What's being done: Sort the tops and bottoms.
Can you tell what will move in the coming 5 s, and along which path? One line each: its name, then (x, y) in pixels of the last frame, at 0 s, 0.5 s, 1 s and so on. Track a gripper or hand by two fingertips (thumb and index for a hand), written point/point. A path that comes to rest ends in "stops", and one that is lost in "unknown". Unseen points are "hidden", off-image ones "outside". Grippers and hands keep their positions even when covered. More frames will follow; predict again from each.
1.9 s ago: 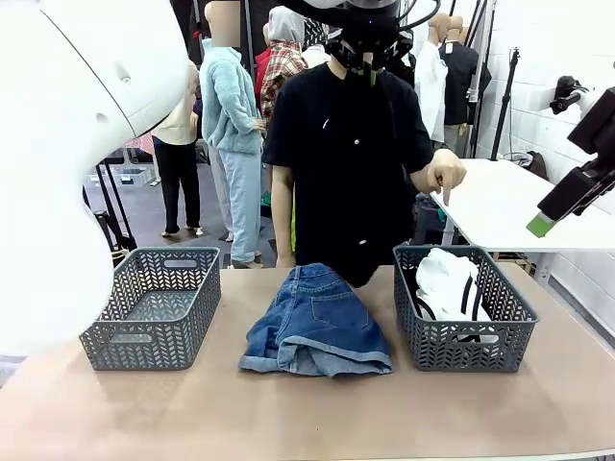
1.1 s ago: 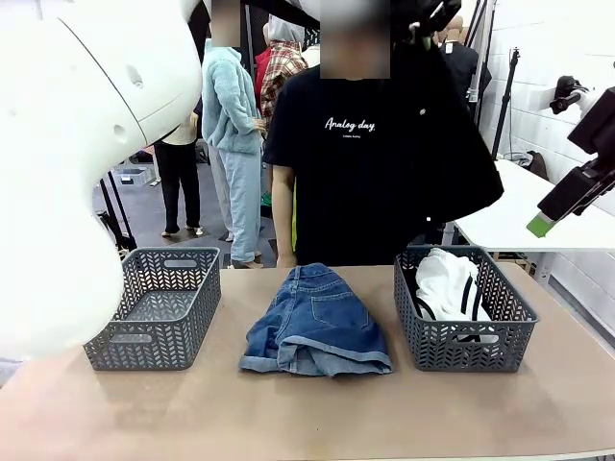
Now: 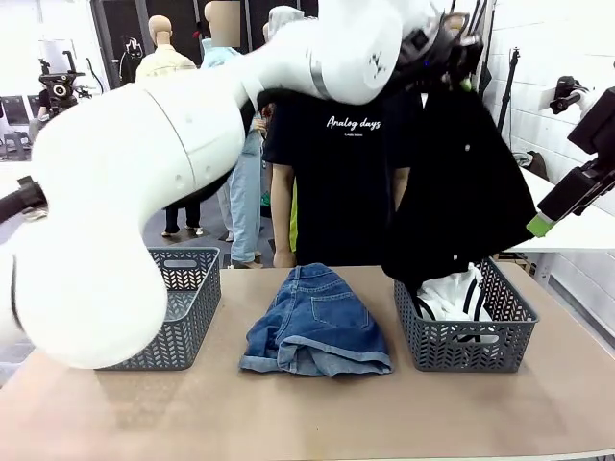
black buttoned garment: (458, 197) (452, 221) (449, 231) (447, 254) (439, 269) (439, 271) stops
hand on the left: (292, 269)/(285, 279) (292, 261)/(287, 267) (297, 248)/(296, 255) outside outside outside outside outside outside outside outside
robot's left gripper: (469, 82)/(462, 86) (468, 128)/(462, 132) (467, 133)/(461, 137) (498, 205)/(493, 210) (468, 251)/(463, 255) (463, 254)/(457, 258) (448, 291)/(442, 293) (449, 316)/(442, 318) (451, 308)/(442, 311) (468, 280)/(438, 289) (477, 267)/(434, 281)

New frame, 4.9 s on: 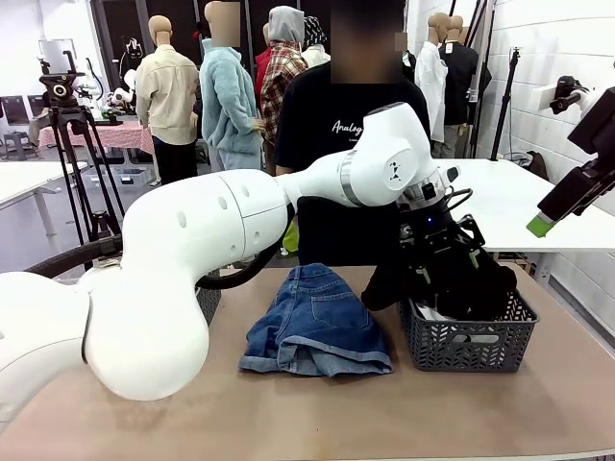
robot's left gripper: (477, 267)/(434, 281) (476, 268)/(433, 281) (476, 268)/(433, 281) (476, 268)/(433, 281) (465, 242)/(416, 249) (440, 216)/(386, 218) (440, 209)/(386, 214) (435, 210)/(381, 214) (350, 184)/(303, 189) (294, 141)/(250, 147) (291, 134)/(248, 141)

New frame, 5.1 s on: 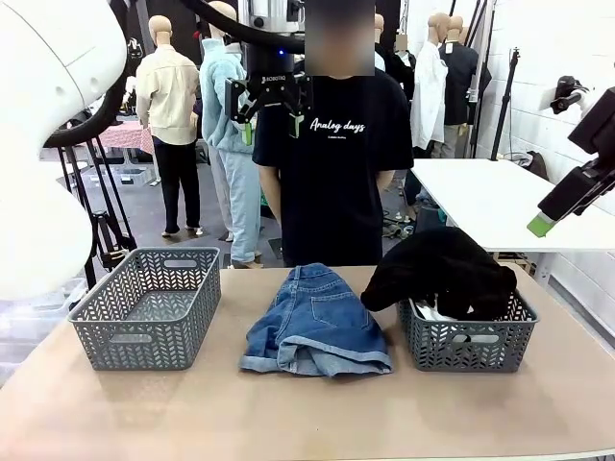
robot's left gripper: (293, 137)/(249, 144) (267, 158)/(225, 161) (228, 175)/(185, 184) (163, 234)/(110, 250) (155, 257)/(100, 274) (158, 250)/(104, 267) stops
robot's right gripper: (571, 213)/(535, 231) (571, 213)/(535, 231) (571, 213)/(535, 231) (571, 213)/(535, 231) (560, 215)/(526, 234) (417, 225)/(401, 244) (357, 240)/(343, 255) (354, 237)/(341, 252) (331, 239)/(310, 256) (323, 269)/(294, 284) (310, 280)/(277, 293)

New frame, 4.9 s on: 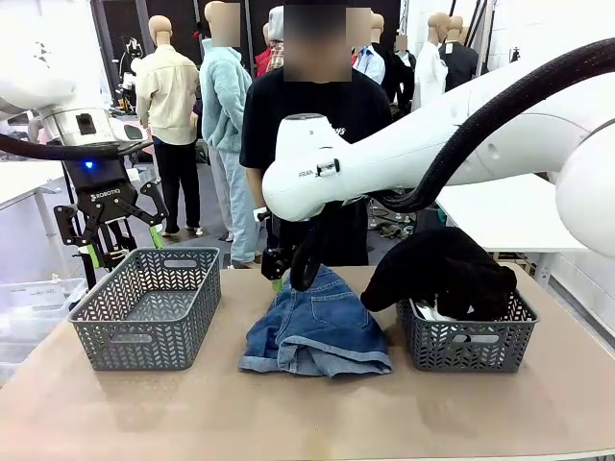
blue denim shorts: (316, 327) (316, 327) (316, 327) (316, 328) (317, 328) (316, 328) (307, 313) (291, 268) (291, 276) (293, 236) (304, 214)
robot's right gripper: (310, 276)/(278, 289) (316, 302)/(282, 314) (323, 324)/(289, 337) (325, 338)/(292, 349) (320, 346)/(304, 351) (313, 348)/(311, 348) (315, 287)/(314, 287) (298, 213)/(296, 214) (294, 211)/(292, 212) (308, 165)/(306, 166) (321, 112)/(319, 113)

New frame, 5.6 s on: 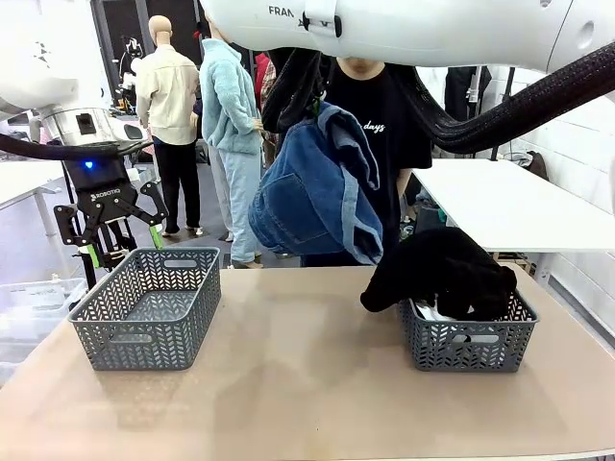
blue denim shorts: (316, 186) (308, 188) (311, 187) (311, 187) (311, 187) (311, 187) (313, 183) (367, 160) (446, 143) (475, 171) (450, 176)
hand on the right: outside outside (425, 230)/(430, 240) (451, 172)/(455, 184) (452, 170)/(456, 187) (453, 167)/(458, 190) (455, 166)/(461, 193) outside outside outside outside
robot's right gripper: (321, 112)/(319, 114) (321, 112)/(319, 114) (321, 112)/(319, 114) (321, 112)/(319, 114) (321, 112)/(319, 114) (321, 112)/(319, 114) (321, 112)/(320, 114) (382, 49)/(380, 50) (470, 59)/(467, 61) (483, 82)/(480, 84) (491, 86)/(488, 87)

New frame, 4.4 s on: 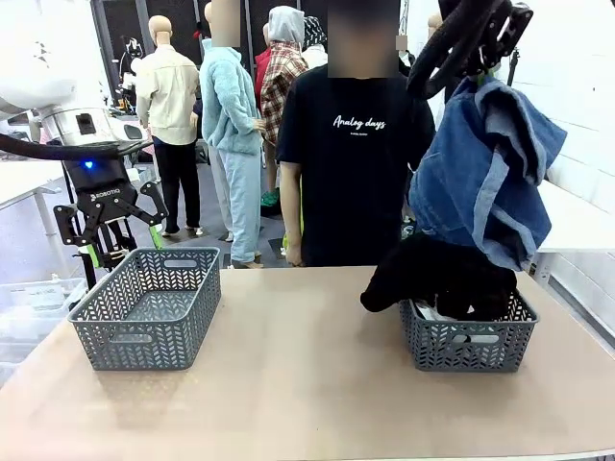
blue denim shorts: (483, 171) (444, 173) (473, 186) (486, 203) (473, 226) (466, 245) (463, 260) (463, 269) (464, 272) (462, 275) (460, 280)
robot's right gripper: (488, 87)/(485, 88) (481, 82)/(479, 84) (522, 94)/(519, 95) (487, 160)/(485, 160) (484, 173)/(482, 173) (474, 189)/(473, 190) (457, 214)/(455, 214) (449, 244)/(447, 244) (448, 254)/(447, 254) (440, 269)/(439, 269) (435, 282)/(433, 282)

